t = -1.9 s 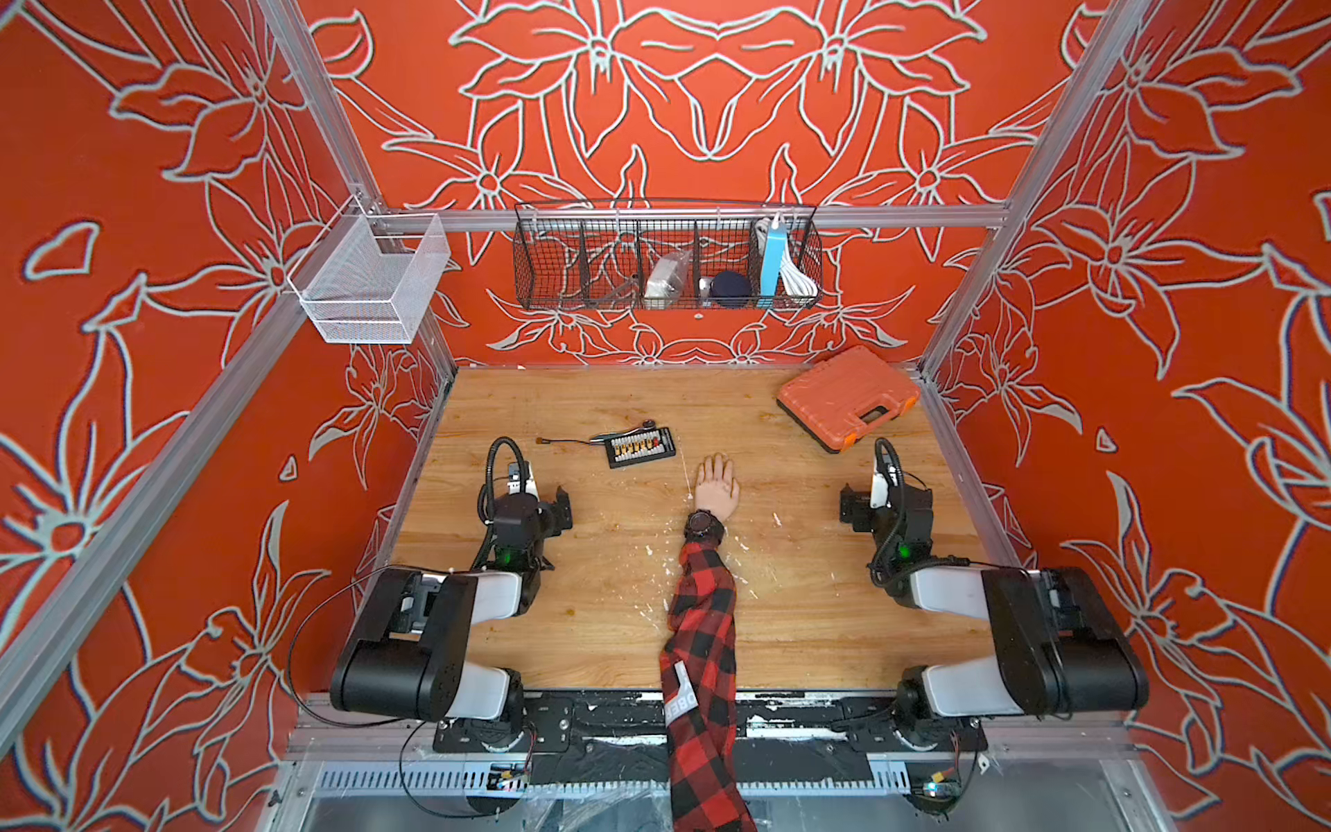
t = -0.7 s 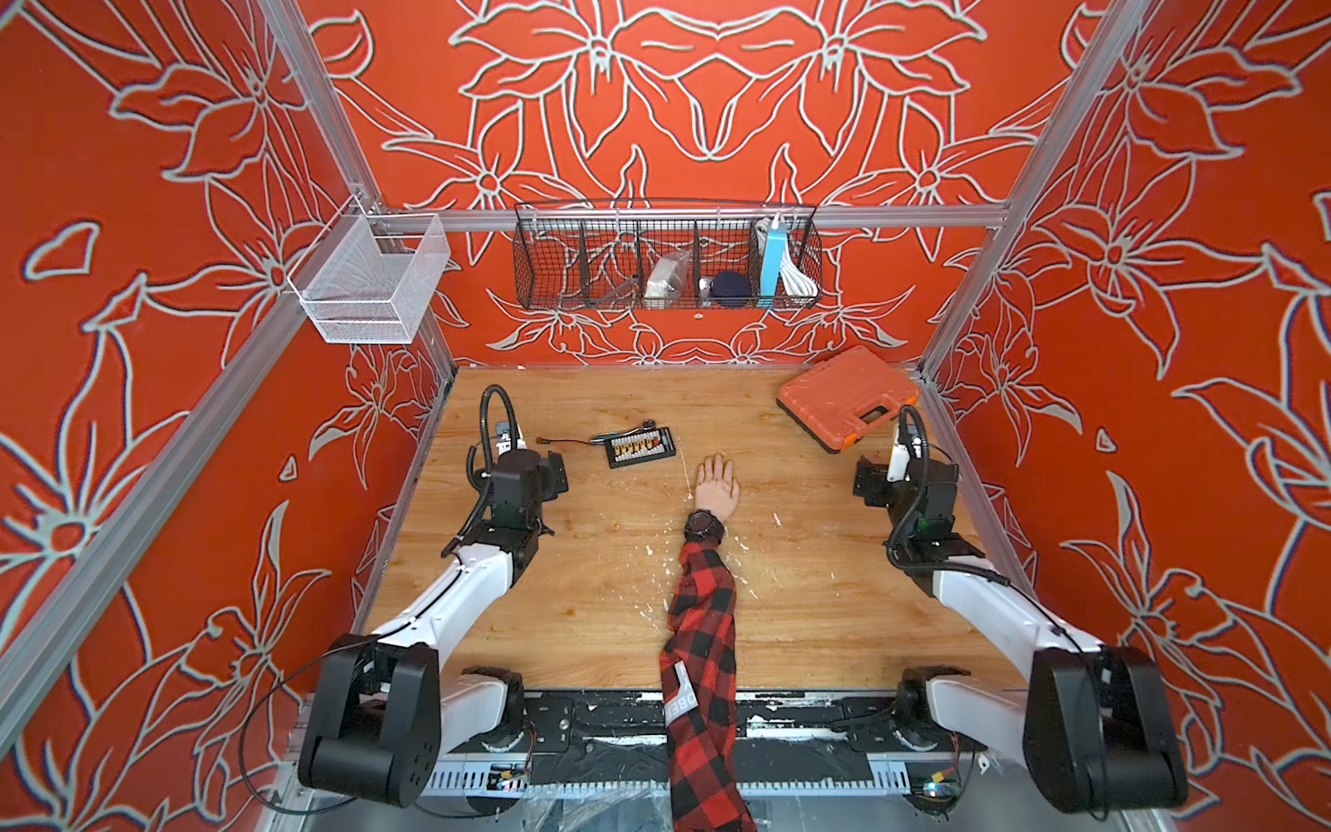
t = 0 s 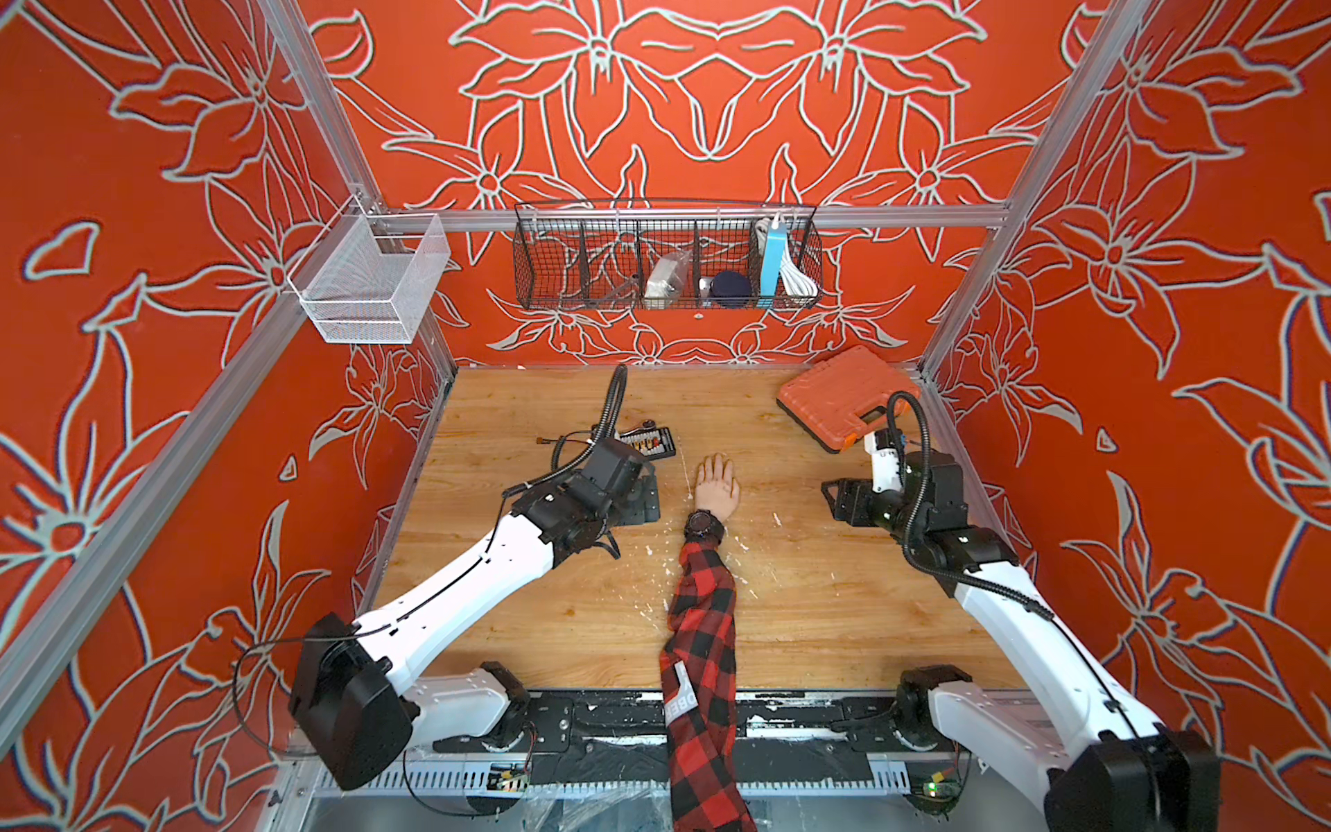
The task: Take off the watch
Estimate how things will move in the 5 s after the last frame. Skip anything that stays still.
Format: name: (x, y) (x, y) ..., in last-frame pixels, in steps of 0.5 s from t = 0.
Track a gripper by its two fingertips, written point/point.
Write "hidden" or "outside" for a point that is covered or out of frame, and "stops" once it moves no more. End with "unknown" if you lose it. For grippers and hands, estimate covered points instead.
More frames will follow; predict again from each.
mannequin arm in red plaid sleeve: (703, 645) (703, 645) (703, 645) (703, 645) (711, 645) (711, 645) (711, 645) (711, 645) (715, 645) (722, 643) (731, 642)
black wristwatch: (703, 524) (703, 524) hidden hidden hidden (720, 526) hidden hidden hidden (730, 524) (735, 523)
robot's left gripper: (600, 495)/(651, 491) (648, 530)/(698, 524) (678, 551)/(721, 546) (688, 556)/(717, 553) (695, 552)/(718, 551) (721, 526)/(738, 526) (697, 529)/(733, 531) (696, 556)/(731, 559) (702, 557)/(725, 559) (715, 551)/(737, 554) (726, 549)/(746, 552)
robot's right gripper: (823, 485)/(858, 486) (806, 504)/(839, 504) (807, 505)/(839, 505) (806, 506)/(839, 506) (801, 507)/(830, 509) (764, 509)/(789, 519) (780, 506)/(811, 516) (782, 508)/(814, 517) (777, 507)/(808, 518) (751, 504)/(778, 520) (735, 503)/(755, 517)

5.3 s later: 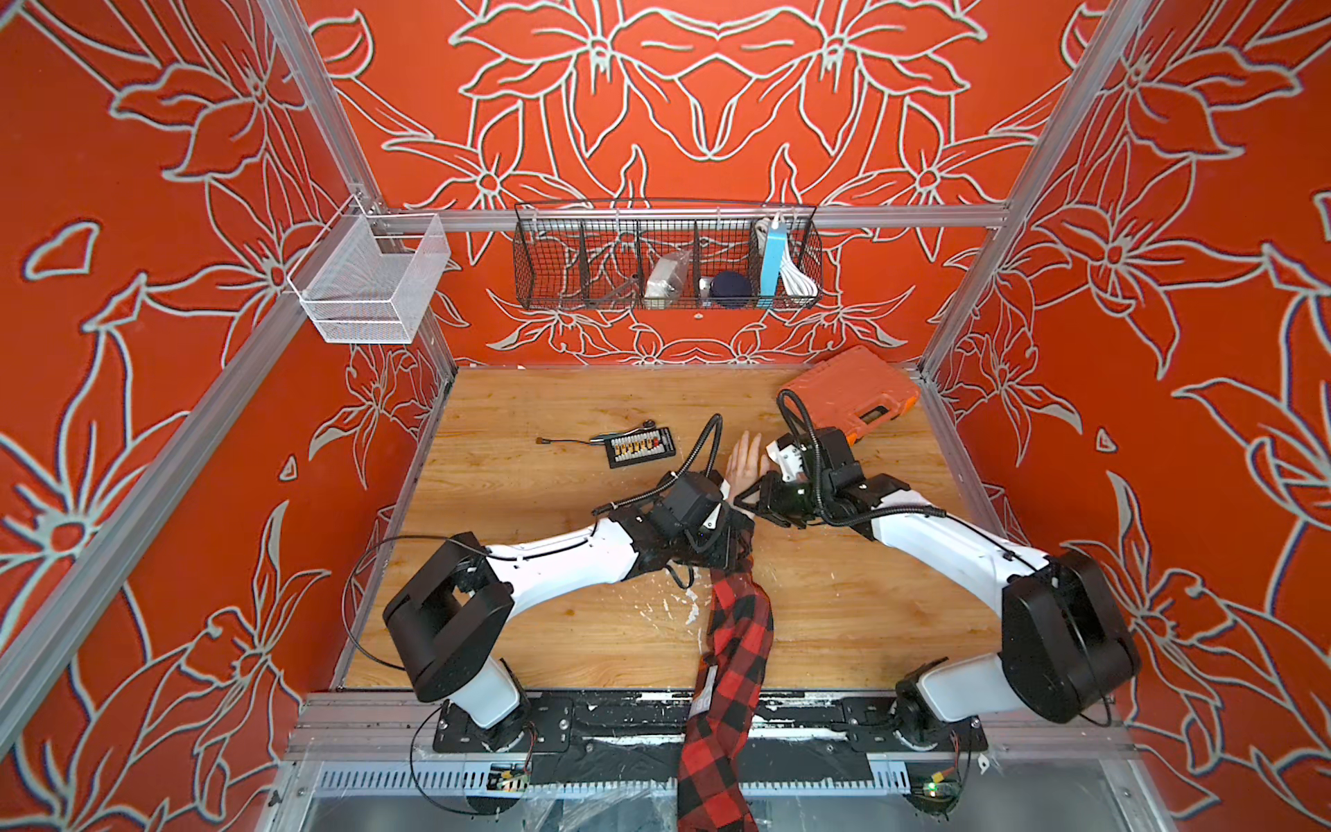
mannequin arm in red plaid sleeve: (736, 641) (767, 636) (775, 636) (755, 639) (755, 639) (755, 639) (755, 639) (737, 641) (709, 645) stops
black wristwatch: (738, 522) (765, 526) (757, 525) (720, 527) (718, 528) (721, 529) (727, 530) (722, 530) (715, 530) (718, 530) hidden
robot's left gripper: (726, 549)/(749, 551) (681, 502)/(712, 505) (603, 485)/(637, 488) (580, 491)/(617, 496) (599, 506)/(633, 507) (684, 525)/(704, 523) (698, 530)/(713, 529) (697, 531)/(708, 530) (672, 549)/(681, 548) (677, 531)/(700, 533) (702, 554)/(737, 567)
robot's right gripper: (738, 501)/(747, 506) (765, 508)/(778, 508) (751, 504)/(762, 498) (692, 516)/(721, 503) (721, 502)/(753, 501) (738, 539)/(766, 537) (729, 550)/(754, 548) (724, 548)/(747, 548) (703, 561)/(727, 558) (757, 512)/(784, 515) (786, 504)/(812, 509)

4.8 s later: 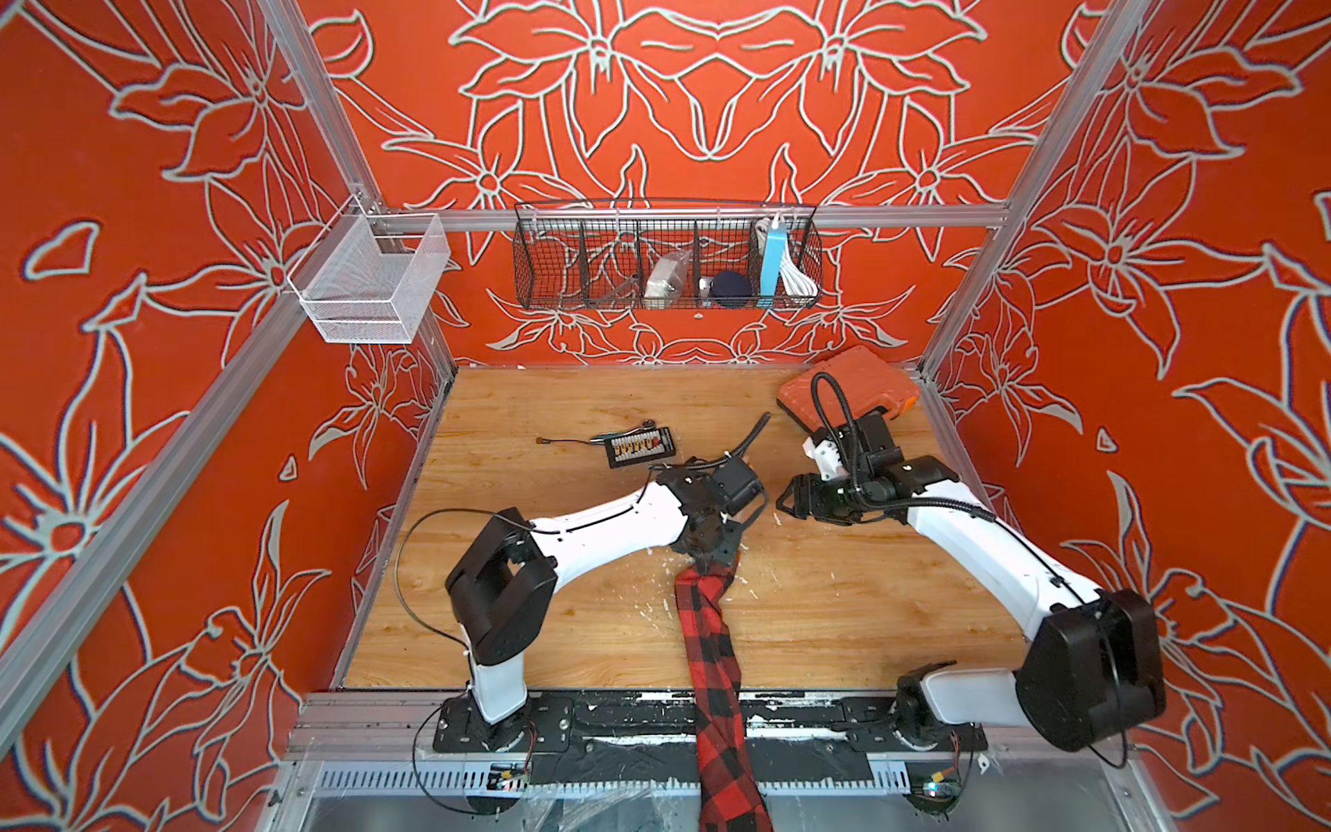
robot's left gripper: (698, 544)/(727, 553) (704, 561)/(736, 575) (699, 563)/(722, 570) (692, 556)/(713, 555) (687, 560)/(708, 558) (666, 533)/(697, 531) (647, 501)/(674, 499) (603, 489)/(629, 482) stops
robot's right gripper: (779, 505)/(806, 510) (787, 508)/(813, 513) (789, 509)/(815, 514) (786, 511)/(811, 516) (784, 513)/(809, 519) (771, 515)/(795, 518) (730, 519)/(744, 499) (716, 526)/(719, 502) (699, 524)/(698, 504) (695, 531)/(694, 513) (692, 530)/(691, 513)

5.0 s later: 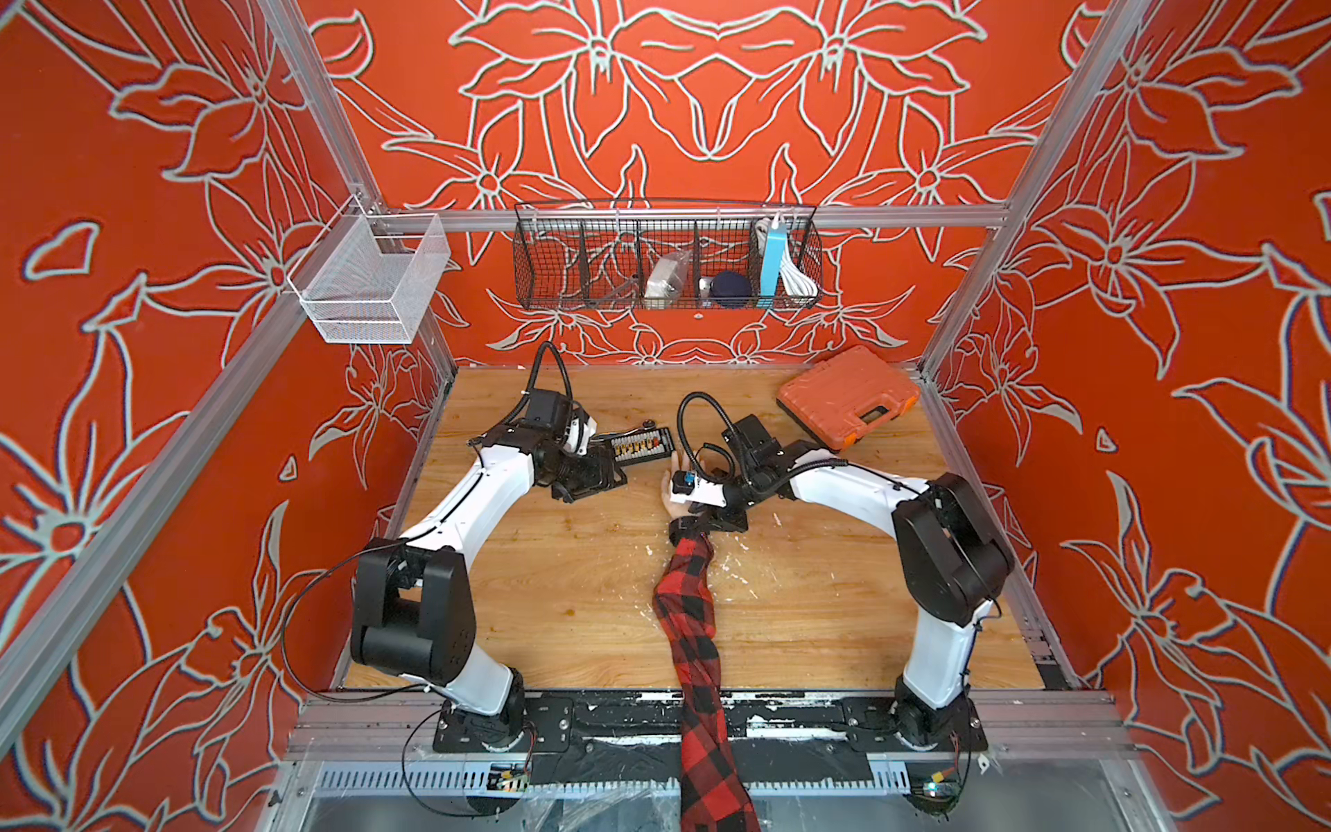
robot's left gripper: (601, 488)/(626, 480) (601, 488)/(626, 480) (601, 489)/(626, 480) (601, 491)/(627, 483) (602, 492)/(627, 483) (607, 494)/(633, 486) (643, 499)/(668, 501) (678, 514)/(701, 516) (678, 531)/(699, 530) stops
robot's right gripper: (692, 530)/(691, 513) (693, 528)/(692, 518) (704, 531)/(704, 521) (709, 533)/(709, 523) (706, 529)/(706, 519) (696, 527)/(697, 510) (720, 487)/(732, 476) (730, 507)/(750, 504) (724, 528)/(743, 530) stops

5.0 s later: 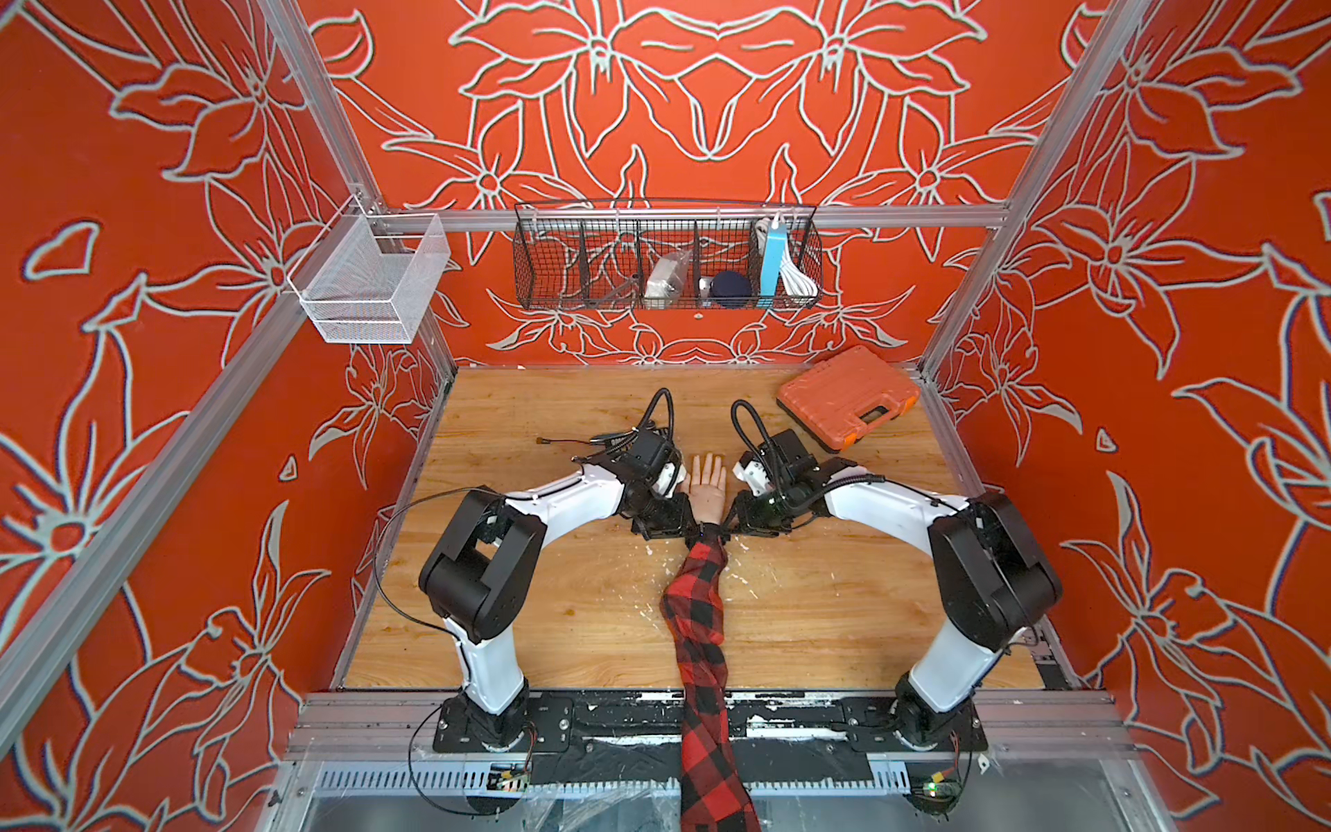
robot's left gripper: (681, 535)/(696, 533) (678, 532)/(693, 531) (688, 530)/(702, 528) (703, 517)/(715, 515) (700, 525)/(709, 525) (705, 526)/(708, 526) (705, 525)/(705, 525) (701, 513)/(701, 513) (695, 526)/(712, 524) (694, 530)/(696, 530) (683, 530)/(683, 530)
robot's right gripper: (724, 530)/(736, 531) (724, 530)/(734, 531) (724, 530)/(733, 531) (724, 531)/(732, 531) (724, 531)/(732, 531) (723, 531)/(731, 531) (723, 531)/(736, 532) (723, 531)/(736, 531) (724, 530)/(733, 531) (712, 530)/(732, 535) (697, 527)/(716, 533)

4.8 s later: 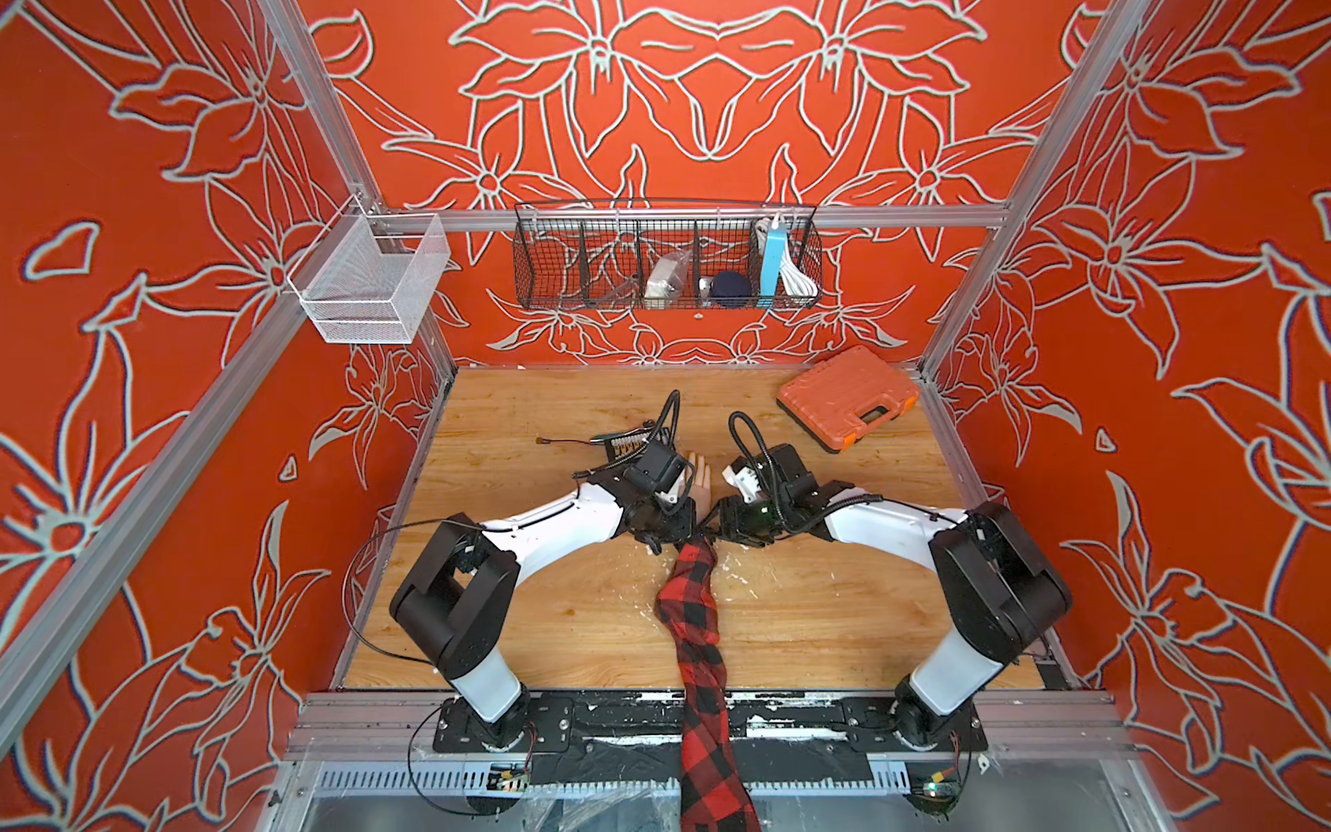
robot's left gripper: (688, 531)/(690, 530) (677, 532)/(683, 532) (662, 531)/(667, 530) (664, 539)/(665, 539) (665, 539)/(665, 539) (664, 541)/(665, 541) (663, 545)/(664, 545) (664, 548)/(665, 548) (653, 542)/(663, 541) (672, 514)/(685, 522) (666, 522)/(673, 537)
robot's right gripper: (699, 529)/(719, 535) (694, 527)/(710, 534) (694, 525)/(707, 533) (698, 525)/(707, 532) (697, 526)/(704, 534) (698, 525)/(702, 530) (696, 523)/(699, 528) (690, 512)/(691, 520) stops

